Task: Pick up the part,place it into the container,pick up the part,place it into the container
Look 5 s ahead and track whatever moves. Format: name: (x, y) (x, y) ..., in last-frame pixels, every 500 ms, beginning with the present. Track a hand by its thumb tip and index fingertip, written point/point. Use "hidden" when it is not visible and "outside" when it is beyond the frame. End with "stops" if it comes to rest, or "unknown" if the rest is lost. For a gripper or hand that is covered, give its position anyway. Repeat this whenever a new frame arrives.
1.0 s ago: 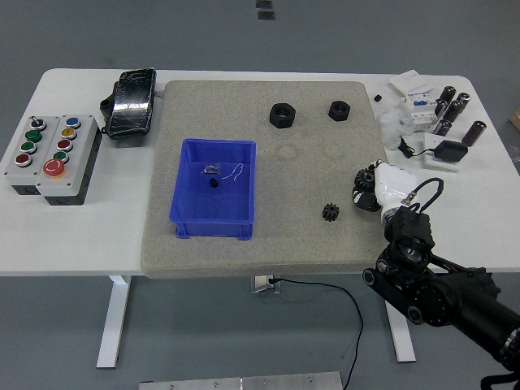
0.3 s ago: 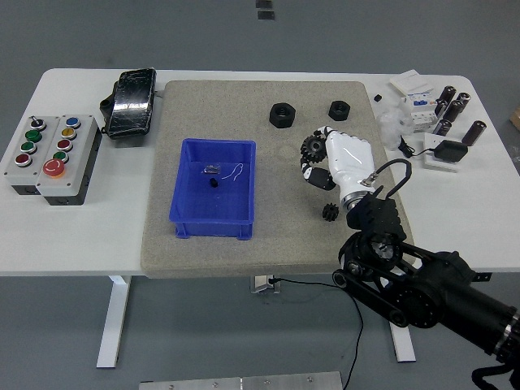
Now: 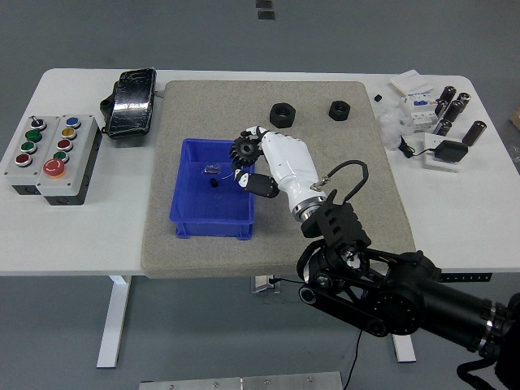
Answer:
large black gear: (244, 152) (219, 171) (203, 197) stops
small black gear: hidden (331, 212) (331, 212) hidden (331, 212) (332, 211) (334, 197) (272, 156) (223, 191) (232, 171) (233, 174)
tiny black block: (214, 183) (214, 183) (219, 191) (222, 193) (222, 193) (222, 193) (222, 193) (222, 193) hidden (218, 178) (218, 178)
white and black robot hand: (235, 166)/(245, 136) (214, 184)/(217, 155) (228, 189)/(227, 153) (283, 183)/(292, 150) (311, 210)/(330, 180) (324, 219)/(333, 197) (327, 206)/(330, 188) (266, 166)/(266, 145) (225, 202)/(219, 176) (217, 175)/(240, 125) (305, 136)/(336, 106)

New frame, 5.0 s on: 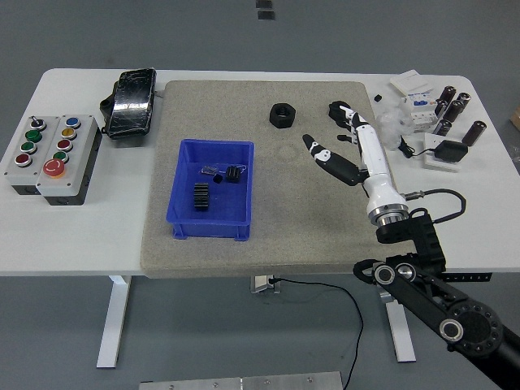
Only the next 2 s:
white and black robot hand: (305, 136)/(336, 106) (390, 124)/(416, 103) (409, 115)/(440, 96) (424, 109)/(454, 93) (435, 105)/(461, 90)

